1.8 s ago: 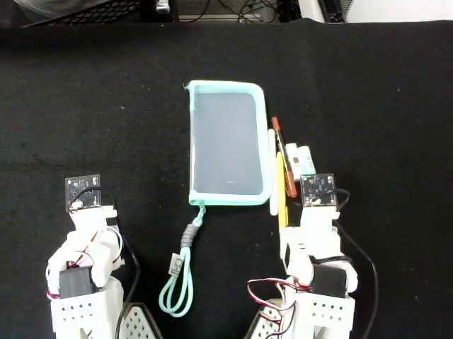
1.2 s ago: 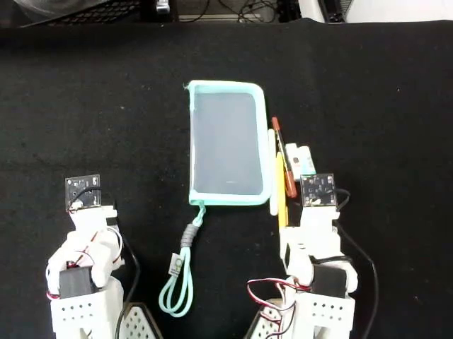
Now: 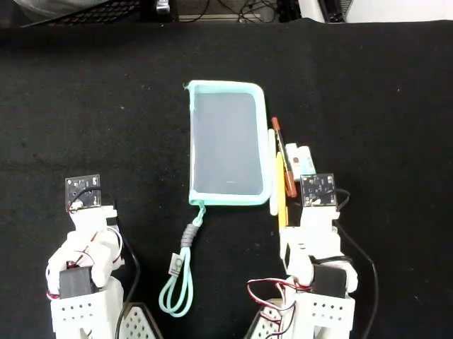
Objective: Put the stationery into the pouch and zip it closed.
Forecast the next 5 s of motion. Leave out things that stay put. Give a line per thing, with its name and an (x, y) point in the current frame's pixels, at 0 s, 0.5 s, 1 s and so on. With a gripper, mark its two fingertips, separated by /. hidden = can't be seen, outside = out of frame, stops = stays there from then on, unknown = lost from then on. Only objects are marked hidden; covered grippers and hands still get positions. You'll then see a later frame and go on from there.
mint mesh zipper pouch: (229, 143) (229, 143) (229, 143) (229, 143) (229, 143) (229, 140) (227, 132) stops
left gripper: (101, 218)/(108, 218) (101, 218)/(108, 218) (101, 218)/(108, 218) (101, 218)/(108, 218) (101, 218)/(108, 218) (101, 218)/(108, 218) (108, 201)/(116, 202) (125, 178)/(151, 182) (138, 161)/(178, 170) (152, 154)/(189, 166) (161, 147)/(181, 161)
right gripper: (297, 203)/(305, 203) (287, 179)/(296, 179) (252, 184)/(262, 180) (210, 196)/(222, 188) (193, 215)/(213, 201) (197, 201)/(207, 195) (195, 177)/(202, 172) (194, 165)/(201, 160) stops

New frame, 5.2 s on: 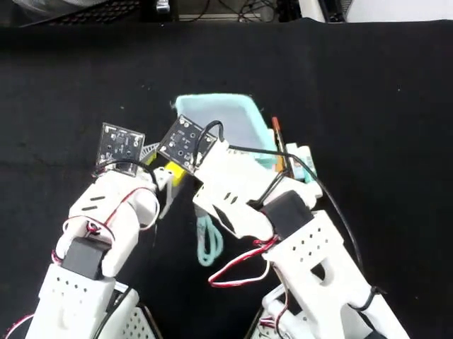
mint mesh zipper pouch: (224, 133) (225, 132) (218, 135) (197, 140) (176, 145) (169, 156) (166, 170) (163, 183) (168, 179) (174, 174) (179, 168)
left gripper: (163, 143)/(173, 157) (162, 150)/(187, 164) (150, 154)/(182, 166) (129, 151)/(150, 159) (108, 148)/(118, 151) (110, 146)/(117, 149) (118, 144)/(125, 147) (125, 143)/(132, 146) (127, 146)/(134, 149) (127, 146)/(134, 150) (137, 143)/(146, 147)
right gripper: (197, 168)/(204, 163) (197, 168)/(204, 163) (197, 167)/(205, 162) (199, 165)/(206, 159) (200, 162)/(208, 156) (203, 170)/(213, 162) (207, 180)/(219, 169) (208, 191)/(223, 177) (168, 222)/(195, 184) (164, 219)/(186, 181) (186, 194)/(198, 174)

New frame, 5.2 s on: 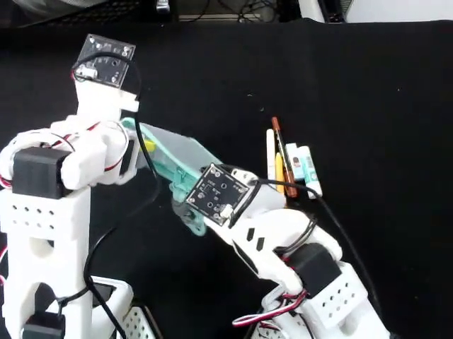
mint mesh zipper pouch: (181, 165) (183, 166) (190, 162) (189, 158) (179, 159) (168, 160) (167, 166) (174, 160) (179, 147) (175, 145) (166, 149)
left gripper: (143, 141)/(153, 146) (146, 136)/(154, 142) (124, 157)/(131, 162) (127, 158)/(134, 163) (121, 154)/(127, 159) (114, 150)/(120, 155) (117, 150)/(123, 155) (125, 137)/(131, 141) (130, 118)/(135, 122) (127, 116)/(133, 119) (120, 122)/(126, 126)
right gripper: (196, 184)/(204, 172) (199, 185)/(207, 175) (205, 173)/(214, 165) (200, 164)/(210, 157) (193, 167)/(202, 159) (186, 170)/(195, 162) (189, 179)/(198, 172) (227, 175)/(237, 169) (265, 159)/(275, 154) (271, 150)/(283, 147) (267, 148)/(282, 144)

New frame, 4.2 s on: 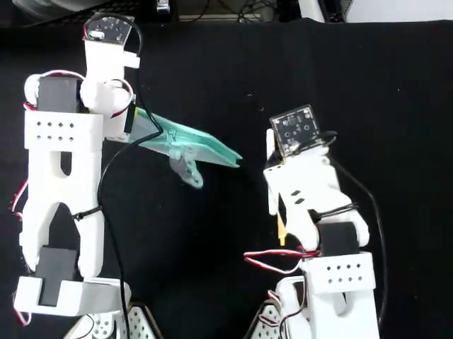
mint mesh zipper pouch: (181, 142) (172, 146) (162, 151) (154, 154) stops
white pen: (273, 172) (273, 172) (273, 172) (272, 172) (268, 172) (266, 172) (267, 172) (271, 172) (262, 189) (258, 192) (267, 187)
left gripper: (131, 112)/(137, 115) (124, 118)/(130, 122) (118, 125)/(123, 129) (113, 131)/(118, 134) stops
right gripper: (274, 152)/(285, 148) (269, 150)/(283, 146) (265, 147)/(281, 143) (261, 146)/(279, 141) (260, 148)/(276, 143) (257, 152)/(273, 147) (258, 154)/(270, 149) (258, 150)/(269, 145) (247, 172)/(257, 166) (241, 174)/(250, 169) (249, 165)/(257, 160)

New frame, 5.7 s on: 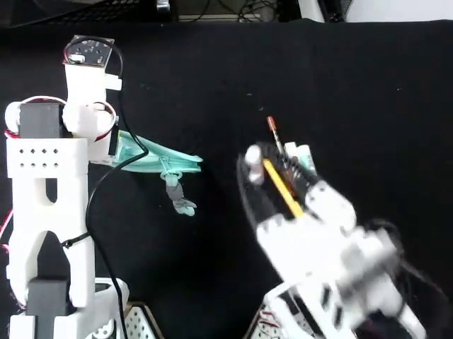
white pen: (255, 165) (183, 170) (168, 174) (154, 177) (139, 158) (145, 160) (144, 161) (148, 161) (152, 161) stops
right gripper: (243, 155)/(259, 147) (173, 173)/(190, 157) (153, 183)/(170, 156) (133, 193)/(151, 155) (149, 189)/(167, 161) (166, 188)/(188, 160) (160, 184)/(179, 163) (169, 181)/(183, 164) (177, 177)/(188, 165) (193, 172)/(201, 165) (238, 166)/(247, 159)

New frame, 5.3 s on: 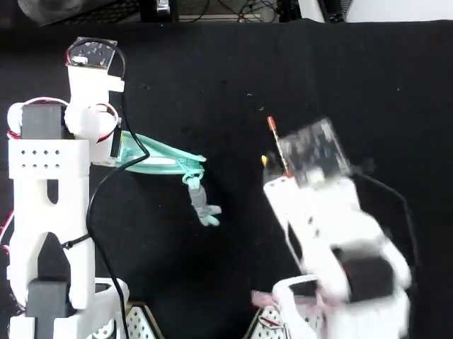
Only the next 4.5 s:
yellow pen: (289, 198) hidden hidden (278, 192) (250, 177) (223, 163) (194, 154) (164, 150) (151, 155) (150, 163)
right gripper: (265, 162)/(274, 155) (260, 173)/(274, 164) (262, 177)/(276, 169) (259, 172)/(269, 164) (235, 166)/(246, 154) (210, 159)/(222, 144) (180, 150)/(193, 135) (147, 140)/(160, 126) (134, 155)/(154, 129) (136, 177)/(162, 137)

